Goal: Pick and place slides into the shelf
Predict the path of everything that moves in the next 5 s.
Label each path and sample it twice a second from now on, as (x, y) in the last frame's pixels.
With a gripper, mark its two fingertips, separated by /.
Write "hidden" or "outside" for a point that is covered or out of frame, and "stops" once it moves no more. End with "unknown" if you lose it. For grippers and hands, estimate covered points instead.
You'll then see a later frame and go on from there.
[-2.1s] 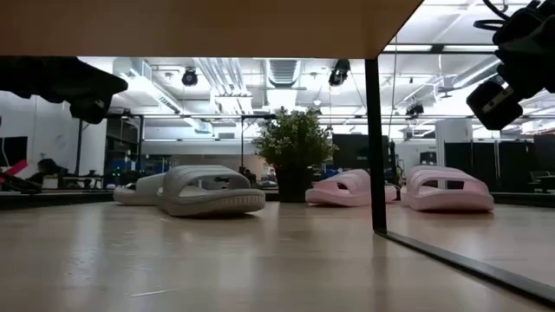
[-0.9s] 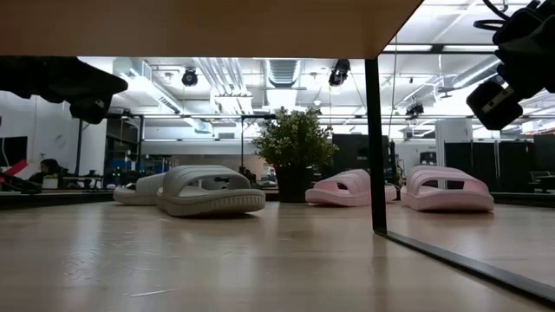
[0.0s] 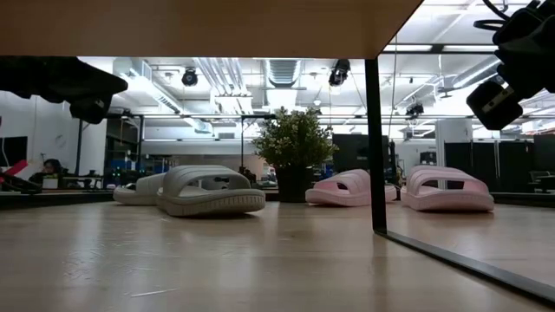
robot's left gripper: (133, 90)/(133, 90) (133, 90)/(133, 90) (133, 90)/(133, 90) (136, 75)/(136, 75) (146, 58)/(146, 58) (151, 73)/(151, 64) (147, 41)/(144, 26) (146, 34)/(143, 18) (149, 35)/(145, 19) stops
robot's right gripper: (500, 54)/(500, 54) (500, 54)/(500, 54) (500, 54)/(500, 54) (499, 51)/(499, 51) (435, 71)/(435, 71) (435, 65)/(433, 82) (439, 34)/(431, 62) outside/(431, 16) (432, 8)/(432, 26) (446, 38)/(449, 51) (442, 51)/(444, 65)

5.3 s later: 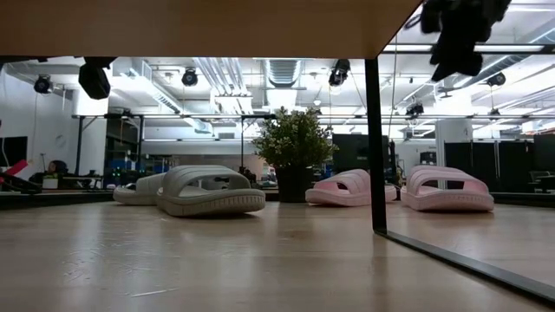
pink slide sandal: (447, 189) (447, 189) (447, 189) (447, 189) (447, 189) (447, 189) (447, 189) (448, 187) (448, 179) (448, 170) (425, 127)
robot's right gripper: (432, 66)/(433, 80) (411, 107)/(415, 121) (412, 130)/(413, 143) (420, 150)/(421, 163) (438, 160)/(437, 174) (449, 165)/(446, 180) (443, 168)/(441, 181) (440, 168)/(440, 171) (447, 167)/(447, 167) (442, 154)/(442, 154) (426, 111)/(426, 111)

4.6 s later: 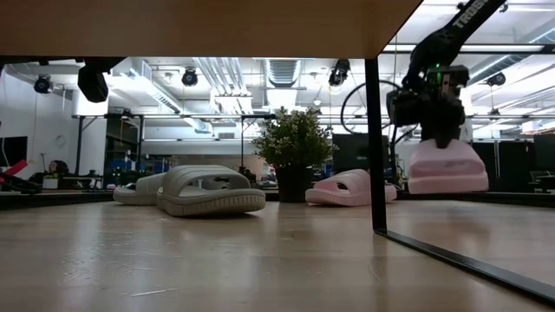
pink slide sandal: (447, 168) (420, 116) (395, 73) (390, 53) (384, 33) (378, 21) (370, 9) hidden hidden hidden hidden
robot's right gripper: (441, 148)/(441, 148) (421, 100)/(421, 100) (403, 56)/(403, 56) (394, 23)/(394, 23) (391, 4)/(391, 4) outside outside outside outside outside outside

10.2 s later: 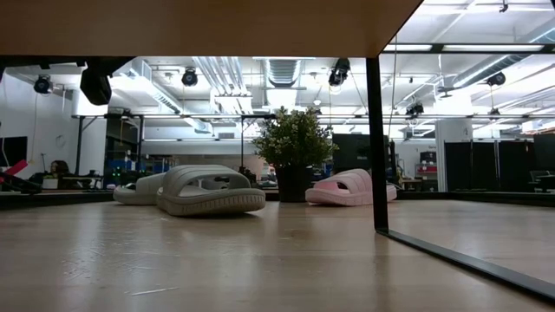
robot's right gripper: outside outside outside outside outside outside (250, 13)/(250, 13) (256, 15)/(256, 15) outside outside outside

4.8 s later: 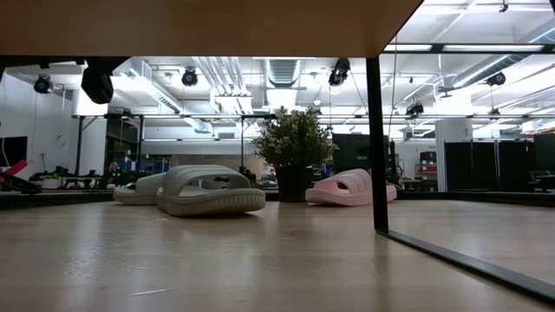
robot's right gripper: outside outside (333, 5)/(333, 5) (355, 67)/(358, 76) (350, 99)/(362, 122) (349, 128)/(361, 149) (358, 154)/(371, 173) (353, 159)/(365, 177) (349, 159)/(360, 176) (355, 174)/(366, 187) (352, 174)/(361, 184)

